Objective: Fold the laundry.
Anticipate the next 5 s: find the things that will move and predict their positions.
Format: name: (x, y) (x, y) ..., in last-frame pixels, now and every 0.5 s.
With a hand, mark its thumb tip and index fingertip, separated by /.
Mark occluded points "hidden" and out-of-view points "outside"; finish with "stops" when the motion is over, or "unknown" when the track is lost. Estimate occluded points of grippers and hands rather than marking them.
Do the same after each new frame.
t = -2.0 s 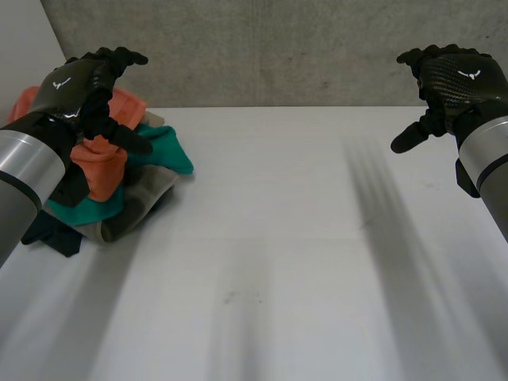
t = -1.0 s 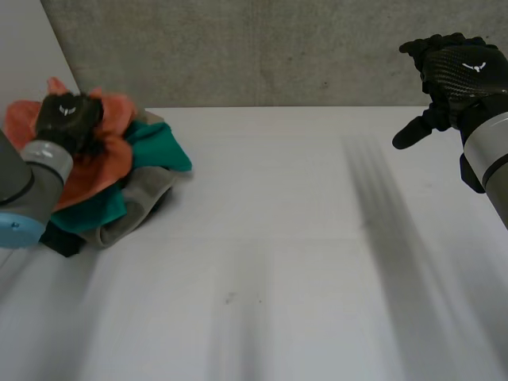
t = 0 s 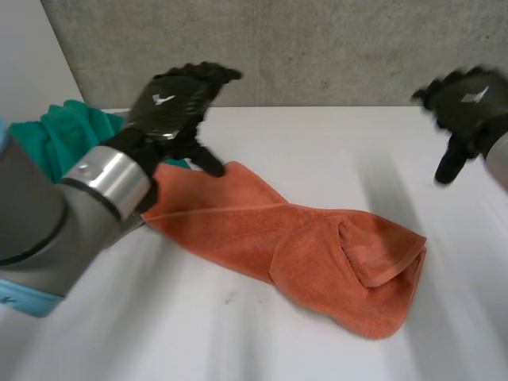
orange towel: (290, 242) (283, 241) (298, 230) (361, 234) (356, 234) (355, 234) (354, 234) (354, 234) (352, 234) (354, 234) (349, 228)
green towel: (91, 159) (91, 159) (91, 159) (91, 159) (71, 151) (63, 151) stops
grey towel: (113, 196) (113, 196) (113, 196) (116, 194) (79, 173) (70, 167) (70, 167) (70, 167) (70, 167) (70, 167) hidden
left robot hand: (220, 171)/(239, 75) (140, 195)/(158, 122) (123, 194)/(142, 123) (143, 210)/(163, 143) (127, 189)/(131, 159) (123, 176)/(138, 115) (264, 277)/(276, 220) (274, 279)/(281, 244) (255, 250)/(261, 228) (220, 215)/(225, 193) (196, 199)/(201, 174)
right robot hand: (442, 179)/(414, 97) (347, 272)/(315, 223) (393, 242)/(375, 210) (467, 228)/(452, 198) (456, 243)/(435, 209) (446, 240)/(426, 203) (443, 241)/(422, 206) (439, 248)/(418, 211) (431, 268)/(403, 231) (411, 258)/(377, 217) (395, 205)/(368, 156)

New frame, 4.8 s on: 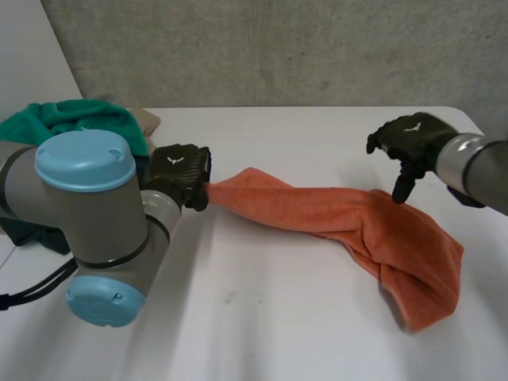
orange towel: (361, 234) (330, 219) (300, 203) (292, 206) (277, 170) (274, 138) (293, 115) (290, 99) (294, 201) (294, 223) (299, 203)
left robot hand: (202, 206)/(206, 183) (186, 188)/(194, 161) (171, 170)/(182, 139) (155, 184)/(168, 150) (115, 151)/(125, 117) (88, 106)/(96, 75) (118, 87)/(126, 64) (131, 125)/(139, 101) (135, 245)/(158, 212) (124, 258)/(152, 221) (109, 209)/(134, 172)
right robot hand: (398, 199)/(370, 150) (392, 214)/(366, 164) (385, 228)/(361, 179) (376, 218)/(344, 178) (396, 155)/(364, 125) (462, 95)/(434, 59) (457, 79)/(437, 56) (445, 108)/(429, 89) (455, 231)/(436, 207) (476, 267)/(459, 243) outside

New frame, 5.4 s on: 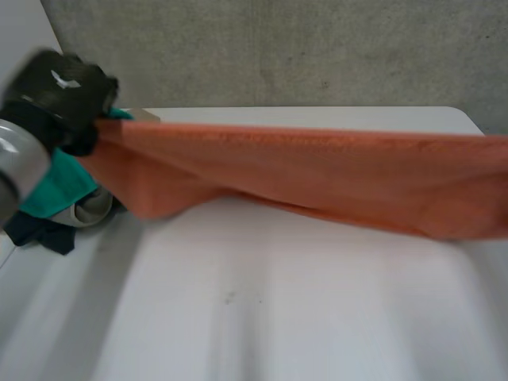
orange towel: (306, 175) (310, 87) (294, 117) (309, 205) (310, 223) (306, 197) (308, 204) (349, 213) (337, 212) (325, 212) (317, 212)
left robot hand: (86, 148)/(107, 111) (123, 24)/(133, 2) (148, 129)/(159, 102) (149, 234)/(173, 204) (150, 214)/(174, 187) (166, 164)/(183, 128) (164, 172)/(183, 106) (164, 193)/(184, 122) (204, 196)/(229, 131) (244, 200)/(274, 139) (268, 202)/(299, 149)
right robot hand: outside outside (458, 125)/(449, 99) (482, 229)/(457, 203) (484, 217)/(461, 193) (458, 176)/(443, 146) (468, 215)/(444, 161) outside outside outside (388, 244)/(367, 179)

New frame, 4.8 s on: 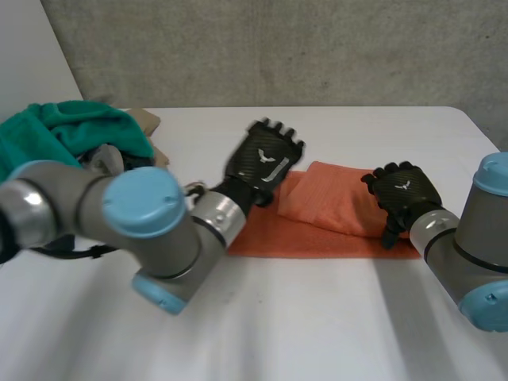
orange towel: (317, 212) (317, 212) (316, 212) (316, 212) (303, 216) (306, 218) (288, 222) (278, 225) (281, 227) (279, 228) (275, 226)
left robot hand: (268, 202)/(301, 144) (268, 203)/(295, 156) (268, 204)/(290, 167) (268, 205)/(284, 179) (231, 238)/(245, 216) (210, 234)/(235, 183) (191, 223)/(213, 158) (210, 235)/(221, 170) (258, 259)/(264, 197) (283, 243)/(324, 171) (291, 238)/(346, 163)
right robot hand: (387, 244)/(364, 179) (389, 244)/(370, 179) (392, 245)/(375, 178) (395, 245)/(381, 177) (387, 266)/(368, 204) (408, 242)/(390, 204) (324, 242)/(289, 191) (285, 250)/(250, 191) (309, 259)/(293, 204) (316, 270)/(308, 210) (309, 259)/(303, 213)

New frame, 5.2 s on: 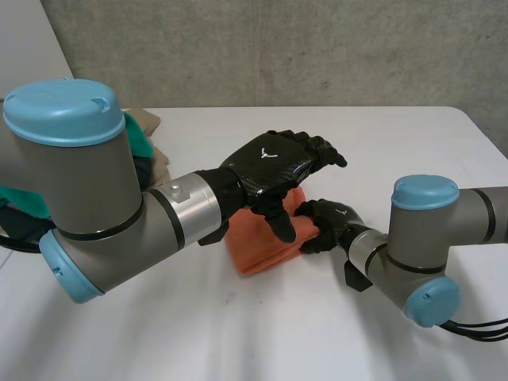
orange towel: (272, 224) (273, 222) (312, 188) (418, 151) (471, 145) (469, 149) (467, 154) (467, 156) (467, 156) (467, 156) hidden
green towel: (63, 151) (63, 151) (63, 151) (63, 151) (65, 149) (69, 146) (72, 143) (159, 162) (290, 231) (290, 206) (292, 103)
left robot hand: (290, 239)/(344, 164) (287, 236)/(341, 160) (281, 227)/(336, 150) (279, 219)/(334, 140) (234, 201)/(279, 132) (158, 173)/(188, 122) (82, 146)/(97, 111) (139, 140)/(153, 107) (254, 210)/(277, 155) (237, 190)/(260, 118) (225, 100)/(239, 51)
right robot hand: (303, 249)/(296, 213) (304, 249)/(296, 201) (346, 199)/(342, 162) (446, 152)/(453, 127) (469, 172)/(468, 139) (426, 219)/(404, 171) (383, 266)/(340, 202) (388, 263)/(351, 190) (408, 242)/(392, 166) (394, 212)/(386, 145) (386, 106)/(379, 59)

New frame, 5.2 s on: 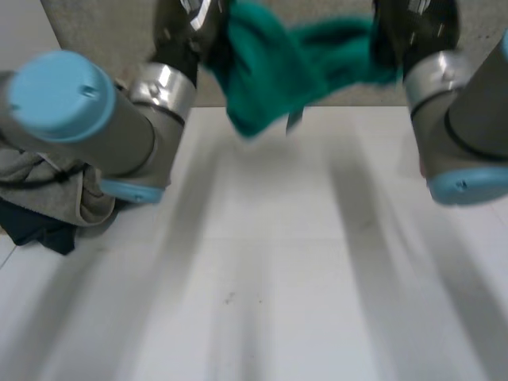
green towel: (292, 62) (276, 184) (272, 247) (284, 222) (289, 200) (294, 179) (286, 175) (274, 175) (278, 145) (270, 192) (266, 221)
left robot hand: (221, 64)/(230, 24) (200, 176)/(223, 117) (200, 222)/(229, 154) (225, 192)/(250, 127) (238, 196)/(259, 134) (251, 199)/(268, 141) (224, 184)/(235, 138) (186, 165)/(192, 131) (184, 108)/(193, 75) (180, 223)/(197, 176) (177, 292)/(199, 237)
right robot hand: (383, 64)/(376, 24) (367, 161)/(350, 124) (362, 196)/(327, 146) (361, 151)/(308, 81) (339, 126)/(288, 62) (318, 100)/(268, 43) (344, 118)/(304, 73) (383, 147)/(356, 115) (391, 90)/(376, 59) (379, 170)/(361, 136) (371, 217)/(352, 182)

